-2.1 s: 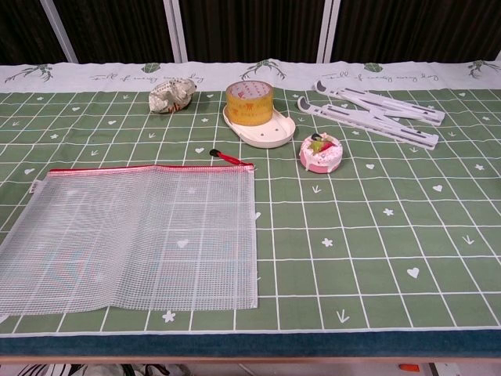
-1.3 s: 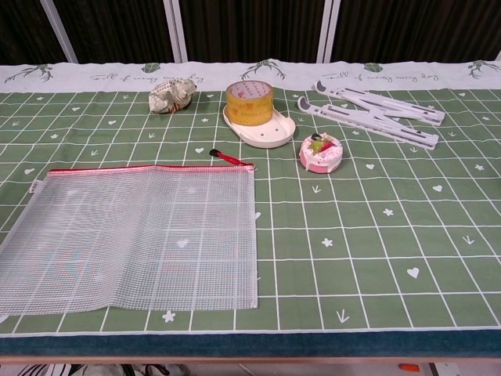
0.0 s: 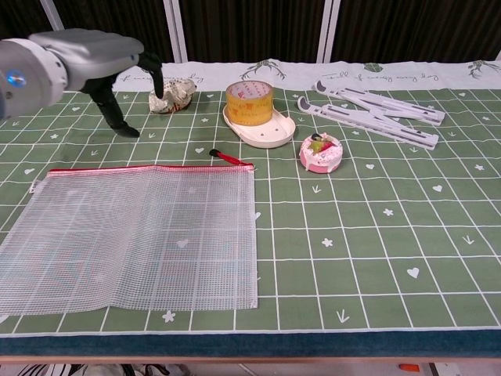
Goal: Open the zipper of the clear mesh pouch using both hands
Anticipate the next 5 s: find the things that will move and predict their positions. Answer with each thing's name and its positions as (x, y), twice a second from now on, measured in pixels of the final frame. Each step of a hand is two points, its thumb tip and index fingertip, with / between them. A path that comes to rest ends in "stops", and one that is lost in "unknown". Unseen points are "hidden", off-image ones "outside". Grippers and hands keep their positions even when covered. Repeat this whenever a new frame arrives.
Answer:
clear mesh pouch with red zipper: (135, 239) (135, 239) (135, 239) (135, 239) (135, 239) (135, 239) (136, 237) (151, 220) (190, 195) (205, 187) (215, 181)
left robot hand: (137, 134)/(160, 96) (176, 141)/(189, 116) (196, 155)/(207, 134) (213, 162)/(221, 147) (218, 162)/(224, 153) (217, 161)/(223, 154) (223, 142)/(230, 134) (240, 86)/(249, 75) (269, 44)/(278, 32) (283, 32)/(291, 21) (291, 19)/(298, 8)

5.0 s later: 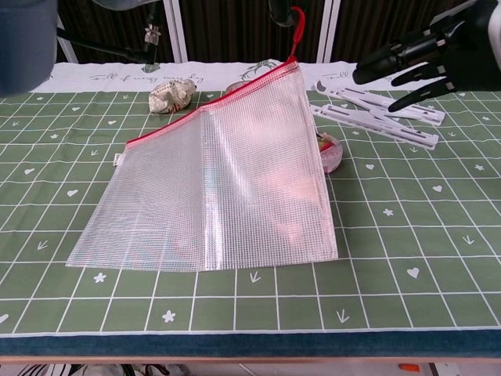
clear mesh pouch with red zipper: (214, 181) (227, 176) (228, 176) (229, 176) (231, 176) (236, 175) (242, 165) (259, 150) (267, 133) (263, 105) (252, 87)
left robot hand: (290, 20)/(297, 9) (296, 11)/(302, 1) (298, 11)/(305, 1) (299, 10)/(305, 0) (299, 7)/(306, 0) (294, 7)/(301, 1) (276, 16)/(283, 6) (251, 21)/(257, 9) (229, 25)/(236, 12) (177, 11)/(184, 4) (112, 1)/(119, 0)
right robot hand: (356, 77)/(361, 63) (322, 76)/(333, 65) (306, 69)/(317, 61) (299, 62)/(308, 57) (302, 59)/(309, 55) (306, 56)/(312, 52) (305, 39)/(311, 36) (309, 16)/(316, 15) (307, 1)/(315, 1) (335, 0)/(342, 0) (363, 0)/(370, 0)

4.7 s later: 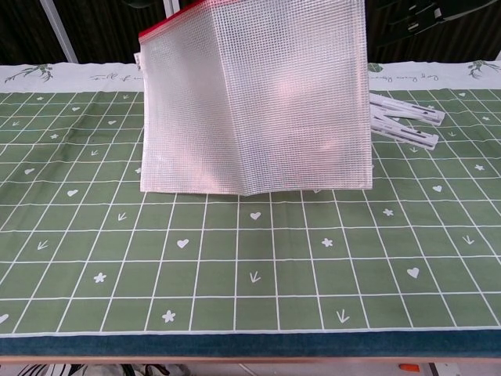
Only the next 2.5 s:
clear mesh pouch with red zipper: (257, 90) (247, 85) (261, 81) (217, 150) (220, 173) (223, 190)
left robot hand: (142, 2)/(149, 0) (85, 0)/(92, 0) (49, 4)/(56, 0) (52, 31)/(47, 0) outside outside
right robot hand: (349, 0)/(356, 0) (374, 0)/(381, 0) (393, 0)/(399, 0) (376, 0)/(384, 2) outside outside

